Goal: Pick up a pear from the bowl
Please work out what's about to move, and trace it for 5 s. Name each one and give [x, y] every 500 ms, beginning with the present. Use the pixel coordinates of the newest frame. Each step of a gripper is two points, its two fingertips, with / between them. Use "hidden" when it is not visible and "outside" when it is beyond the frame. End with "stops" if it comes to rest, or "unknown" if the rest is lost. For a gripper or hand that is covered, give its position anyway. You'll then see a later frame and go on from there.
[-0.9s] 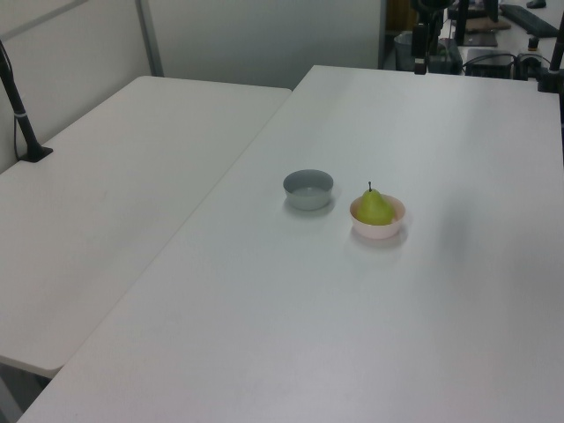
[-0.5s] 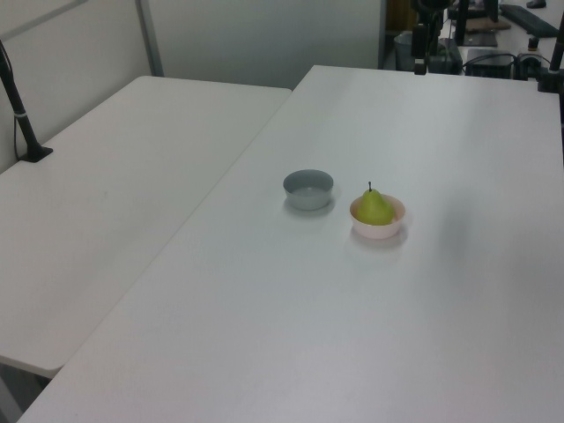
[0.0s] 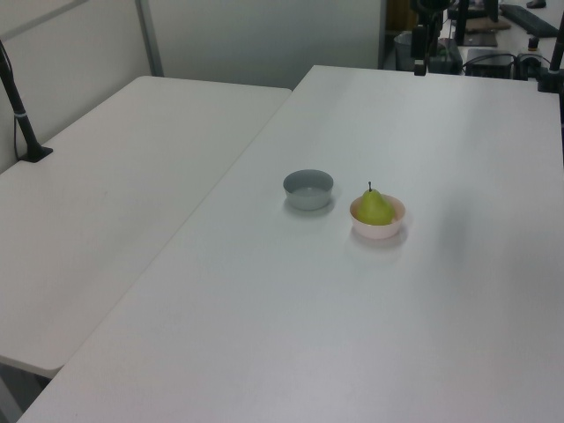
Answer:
green pear: [375, 210] [375, 210] [375, 210] [375, 210] [375, 210] [375, 210] [374, 210] [374, 209] [376, 202] [378, 175] [383, 138]
gripper: [431, 57]/[420, 75] [428, 59]/[418, 77] [412, 79]/[407, 100] [391, 115]/[388, 137] [373, 163]/[371, 187] [378, 185]/[378, 210] [377, 197]/[377, 216] [376, 198]/[376, 213] [380, 194]/[380, 208] [381, 158]/[381, 172] [388, 123]/[386, 136]

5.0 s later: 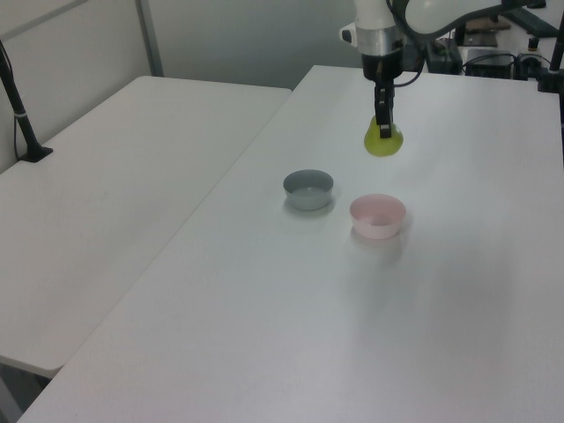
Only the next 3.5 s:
green pear: [383, 137] [394, 111] [394, 136] [403, 149] stops
gripper: [388, 123]/[386, 135] [400, 100]/[397, 111] [399, 125]/[396, 135] [407, 137]/[404, 148] [408, 130]/[403, 146] [392, 98]/[384, 119] [395, 83]/[385, 102] [406, 76]/[396, 95]

